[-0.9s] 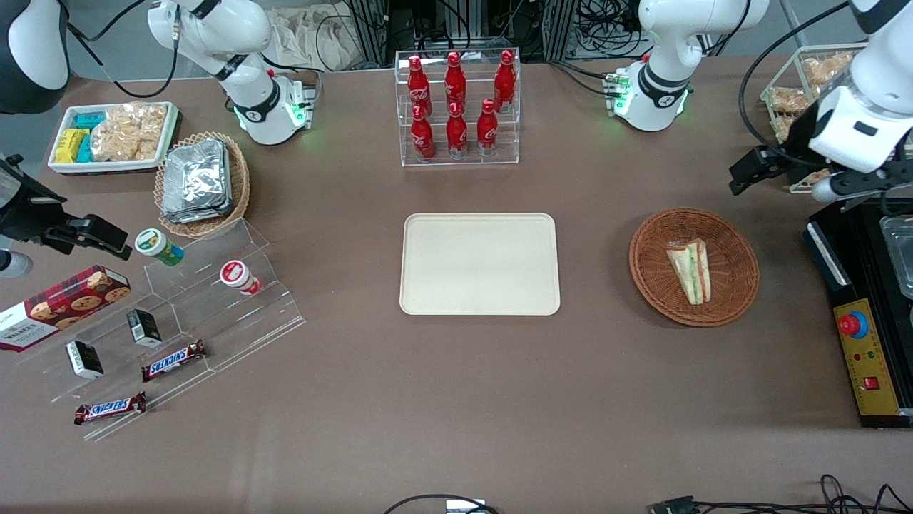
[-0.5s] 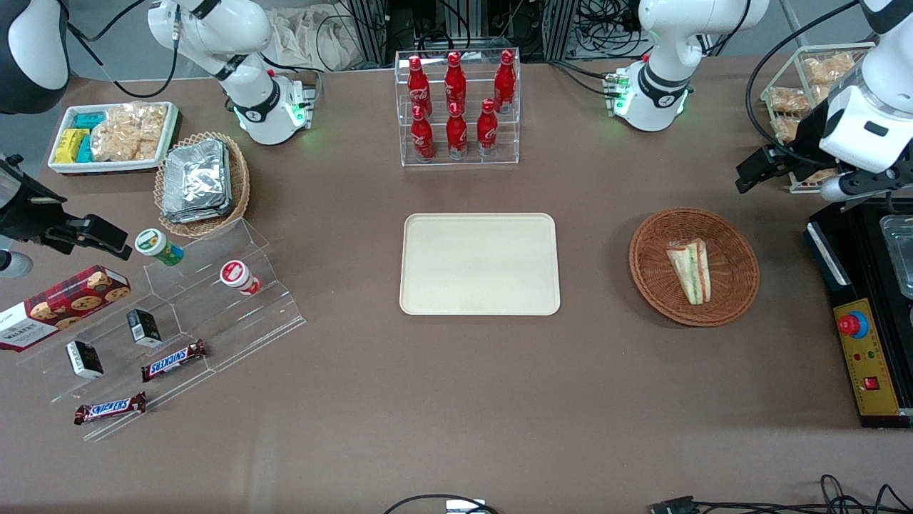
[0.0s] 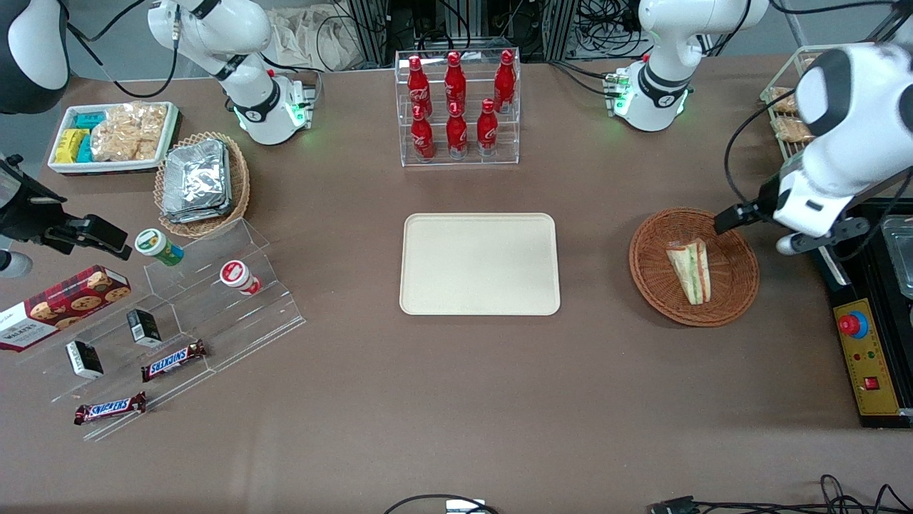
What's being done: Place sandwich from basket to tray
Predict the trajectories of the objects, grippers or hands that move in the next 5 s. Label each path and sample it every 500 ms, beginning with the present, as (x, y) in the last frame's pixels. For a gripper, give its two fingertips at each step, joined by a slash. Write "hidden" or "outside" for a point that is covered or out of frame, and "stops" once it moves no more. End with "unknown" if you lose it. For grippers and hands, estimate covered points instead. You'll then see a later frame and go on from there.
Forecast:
wrapped triangular sandwich: (690, 270) (690, 270) (690, 270) (690, 271) (730, 247) (769, 209) (634, 210) (560, 226) (550, 250) (540, 274) (538, 280)
gripper: (718, 230)/(760, 218) (686, 267)/(723, 257) (674, 268)/(709, 259) (683, 267)/(697, 263) (720, 243)/(728, 241) (767, 200)/(779, 198) (595, 173)/(607, 173) (546, 210)/(557, 209) (538, 256)/(545, 256) (536, 271)/(543, 271) (528, 270)/(547, 270)

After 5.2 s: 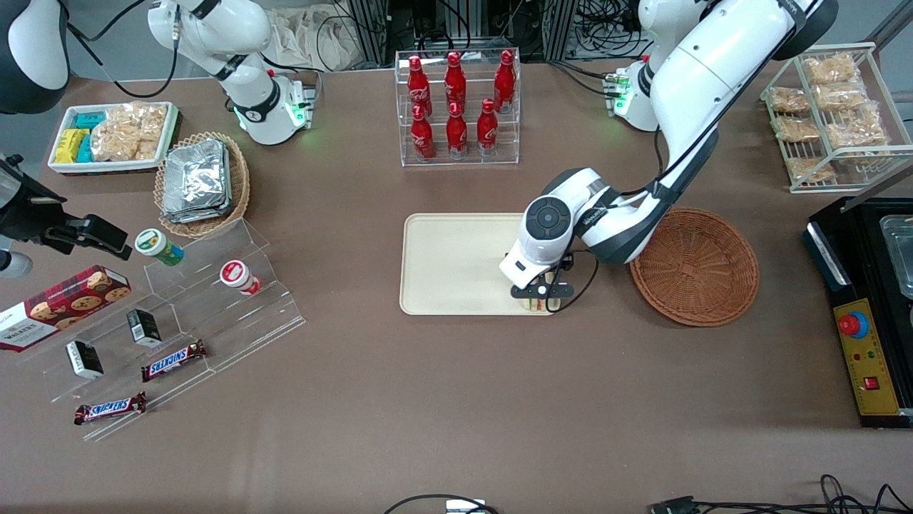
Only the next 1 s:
gripper: (522, 271)/(552, 270) (524, 260)/(566, 255) (619, 225)/(671, 214)

